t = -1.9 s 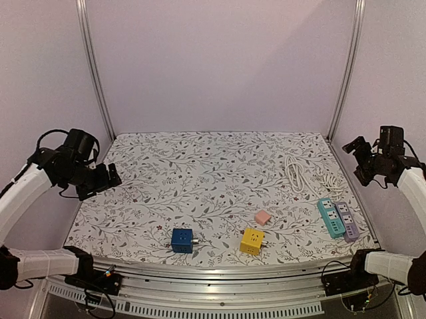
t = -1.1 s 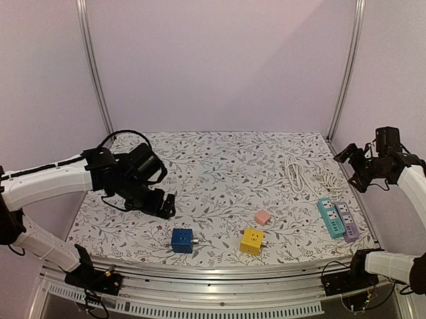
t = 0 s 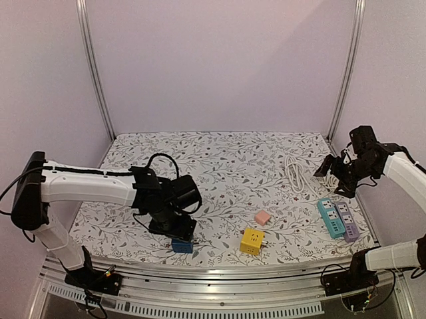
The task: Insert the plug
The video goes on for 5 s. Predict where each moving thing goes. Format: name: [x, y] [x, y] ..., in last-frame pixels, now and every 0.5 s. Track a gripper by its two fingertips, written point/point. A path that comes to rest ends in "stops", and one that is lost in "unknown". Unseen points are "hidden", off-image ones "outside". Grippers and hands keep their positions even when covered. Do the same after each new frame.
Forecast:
blue cube socket adapter: [182, 241] [186, 241] [185, 241] [185, 241] [185, 239] [193, 227] [218, 193] [236, 185] [243, 187] [247, 192] [250, 190]
robot's left gripper: [167, 234]/[191, 240] [169, 234]/[195, 240] [167, 230]/[196, 236] [166, 230]/[194, 237] [174, 237]/[190, 242] [183, 219]/[199, 225] [206, 188]/[218, 204] [229, 177]/[237, 198] [235, 174]/[242, 196] [239, 185]/[245, 206] [239, 169]/[252, 203]
robot's right gripper: [315, 174]/[334, 191] [314, 174]/[333, 191] [317, 182]/[338, 197] [313, 195]/[335, 206] [311, 192]/[333, 203] [303, 179]/[323, 193] [280, 149]/[293, 167] [243, 167]/[261, 184] [239, 173]/[256, 188] [239, 191]/[253, 196] [240, 187]/[255, 194]

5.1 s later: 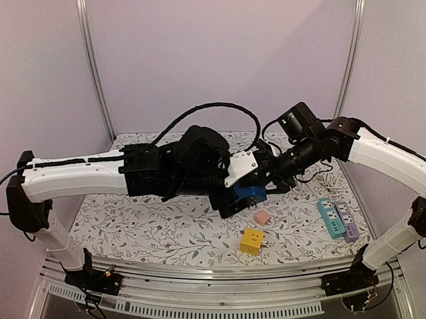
blue cube socket adapter: [250, 189] [257, 176] [268, 147] [261, 135] [260, 128] [262, 125] [262, 122] [262, 120] [257, 121] [244, 118] [241, 133]
robot's left gripper: [238, 168]/[252, 202] [227, 161]/[246, 193] [190, 138]/[220, 158] [207, 128]/[238, 134] [235, 119]/[264, 125] [242, 119]/[267, 124] [249, 117]/[266, 119] [251, 114]/[267, 118] [245, 115]/[260, 120] [231, 113]/[244, 121] [231, 123]/[237, 140]
robot's right gripper: [241, 185]/[256, 192] [246, 180]/[261, 187] [261, 140]/[276, 152] [258, 123]/[266, 144] [258, 115]/[264, 137] [259, 112]/[265, 134] [259, 108]/[264, 130] [260, 106]/[265, 128] [256, 99]/[263, 131] [266, 105]/[275, 135] [270, 117]/[272, 144]

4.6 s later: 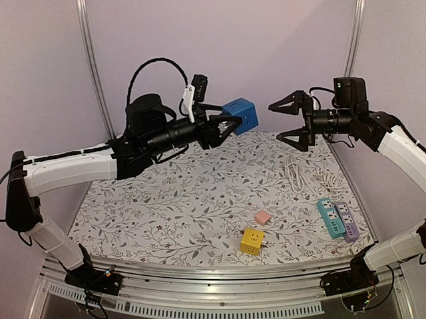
blue cube socket adapter: [240, 116] [242, 132] [247, 130] [254, 133] [258, 137] [258, 137] [259, 138] [264, 142] [281, 156] [308, 177] [331, 187]
robot's left gripper: [229, 111]/[240, 120] [232, 122]/[237, 141] [239, 118]/[243, 137] [246, 123]/[251, 141] [250, 126]/[255, 147] [250, 126]/[256, 147] [250, 126]/[256, 147] [227, 131]/[238, 163] [185, 132]/[205, 155] [158, 142]/[181, 156] [157, 157]/[181, 166]
robot's right gripper: [269, 109]/[277, 137] [270, 118]/[271, 146] [265, 121]/[266, 149] [262, 121]/[263, 150] [259, 129]/[261, 151] [259, 131]/[261, 150] [259, 132]/[261, 150] [258, 138]/[264, 155] [274, 150]/[288, 160] [299, 175]/[317, 181] [336, 181]/[352, 189]

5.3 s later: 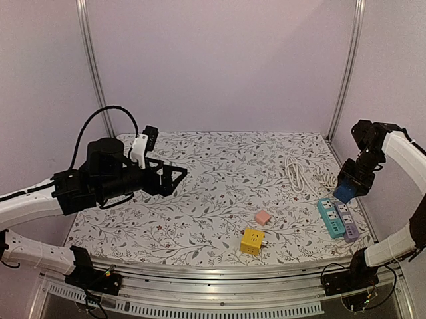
blue cube socket adapter: [345, 191] [342, 191] [340, 189] [339, 172] [323, 167] [299, 178] [277, 182] [272, 181] [272, 177] [271, 177] [268, 180]
robot's left gripper: [164, 164]/[187, 172] [188, 181]/[212, 184] [190, 186]/[214, 190] [197, 180]/[219, 190] [206, 179]/[225, 194] [226, 173]/[236, 201] [258, 165]/[259, 198] [261, 171]/[263, 193] [263, 172]/[265, 195] [266, 172]/[268, 192] [262, 176]/[264, 197]
robot's right gripper: [340, 186]/[354, 195] [335, 185]/[348, 196] [334, 187]/[346, 198] [333, 166]/[346, 171] [324, 173]/[334, 163] [300, 189]/[302, 172] [277, 195]/[275, 174] [276, 194]/[274, 173] [276, 189]/[274, 167] [276, 189]/[275, 168] [275, 180]/[280, 147]

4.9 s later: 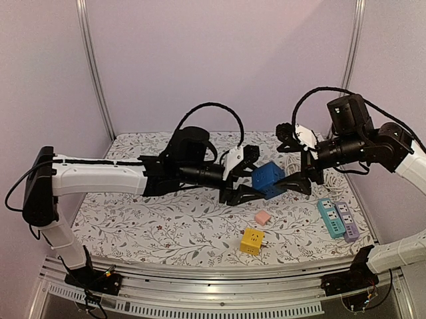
blue cube socket adapter: [269, 180] [262, 176] [263, 172] [265, 172] [271, 177] [291, 186] [314, 181] [318, 173] [325, 180] [328, 174] [328, 165]
robot's left gripper: [263, 175]/[264, 196] [255, 171]/[259, 192] [255, 166]/[259, 187] [258, 164]/[262, 185] [259, 167]/[264, 189] [244, 163]/[253, 196] [229, 166]/[238, 200] [224, 168]/[233, 202] [228, 170]/[241, 199] [275, 161]/[298, 166] [282, 190]/[300, 187]
robot's right gripper: [275, 184]/[278, 150] [276, 136]/[297, 135] [252, 152]/[276, 170] [256, 161]/[275, 176] [260, 165]/[275, 175] [286, 174]/[302, 180] [311, 181]/[326, 184] [314, 169]/[328, 170] [318, 178]/[332, 178] [323, 168]/[337, 170] [323, 157]/[336, 163]

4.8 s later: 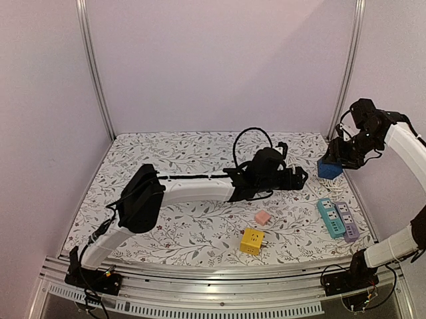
blue cube socket adapter: [329, 167] [327, 162] [326, 160] [327, 163] [317, 171] [294, 171] [232, 169] [226, 158] [260, 168] [261, 178] [258, 190]
teal power strip: [331, 217] [331, 217] [331, 217] [331, 217] [331, 217] [328, 217] [285, 208] [266, 204] stops
coiled white cord of teal strip: [296, 174] [296, 174] [296, 174] [296, 174] [296, 174] [289, 175] [235, 179] [211, 179] stops
robot's left gripper: [285, 176]/[306, 176] [284, 190]/[298, 184] [286, 183]/[293, 177] [287, 177]/[287, 177] [270, 169]/[280, 162] [240, 142]/[252, 135] [199, 152]/[212, 147] [173, 162]/[189, 160] [187, 173]/[202, 171] [175, 182]/[191, 180] [163, 189]/[178, 187]
robot's right gripper: [324, 161]/[338, 166] [322, 154]/[334, 161] [321, 154]/[334, 160] [322, 154]/[334, 159] [311, 168]/[324, 173] [292, 165]/[302, 171] [227, 168]/[237, 174] [218, 152]/[228, 158] [256, 166]/[266, 161] [259, 178]/[265, 168] [256, 192]/[261, 181]

